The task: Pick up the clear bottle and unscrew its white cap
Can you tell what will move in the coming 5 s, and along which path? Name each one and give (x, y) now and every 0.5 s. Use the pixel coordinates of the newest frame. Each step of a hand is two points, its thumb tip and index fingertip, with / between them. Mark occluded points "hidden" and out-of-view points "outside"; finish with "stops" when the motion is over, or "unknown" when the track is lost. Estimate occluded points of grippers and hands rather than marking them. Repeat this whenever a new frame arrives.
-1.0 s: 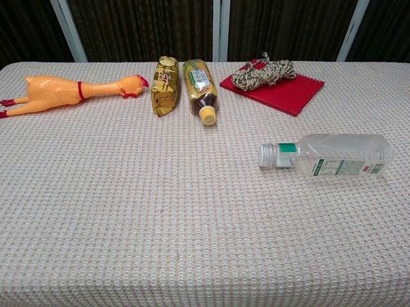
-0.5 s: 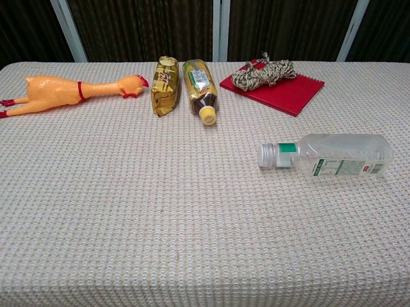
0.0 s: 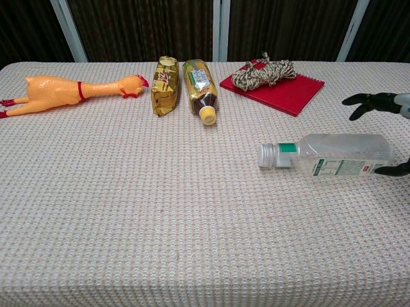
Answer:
clear plastic bottle: (332, 155) (332, 155) (330, 151) (297, 125) (229, 96) (206, 83) (201, 85) (197, 89) (196, 80) (195, 80) (194, 84)
white bottle cap: (264, 156) (264, 156) (263, 151) (225, 111) (151, 64) (124, 44) (119, 47) (115, 51) (112, 38) (110, 37) (109, 45)
left robot hand: outside outside outside outside (46, 69)/(48, 3) (91, 65)/(100, 4) (106, 60)/(117, 14) (109, 52)/(120, 27) (108, 62)/(116, 14) (108, 61)/(115, 13) (108, 59)/(114, 23)
right robot hand: (375, 171)/(343, 103) (355, 171)/(329, 120) (341, 165)/(324, 129) (309, 141)/(297, 104) (247, 116)/(235, 72) (227, 106)/(215, 59) (224, 107)/(212, 61) (220, 110)/(209, 64) (221, 103)/(211, 56) (220, 103)/(209, 55) (219, 107)/(208, 60)

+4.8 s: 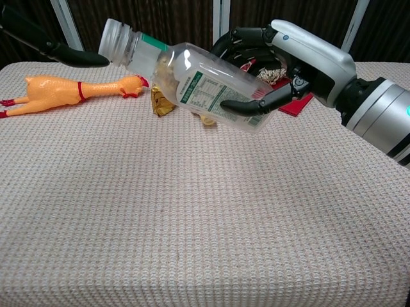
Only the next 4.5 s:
clear plastic bottle: (195, 81) (193, 89) (197, 81) (197, 78) (197, 76) (199, 74) (218, 73) (262, 81) (273, 115) (265, 142)
white bottle cap: (110, 40) (107, 52) (112, 40) (112, 36) (112, 32) (109, 28) (96, 32) (85, 120) (90, 163) (96, 169)
left robot hand: (109, 63)/(114, 17) (108, 52)/(113, 31) (102, 64)/(111, 10) (104, 56)/(113, 10) (106, 49)/(114, 9) (105, 46)/(112, 6) (91, 50)/(104, 11) (80, 132)/(95, 107) (58, 145)/(83, 101) outside
right robot hand: (220, 104)/(209, 56) (218, 111)/(206, 65) (223, 103)/(212, 56) (223, 102)/(212, 54) (223, 100)/(212, 51) (225, 98)/(214, 49) (240, 96)/(229, 47) (281, 100)/(268, 56) (289, 131)/(273, 93) (302, 150)/(278, 94)

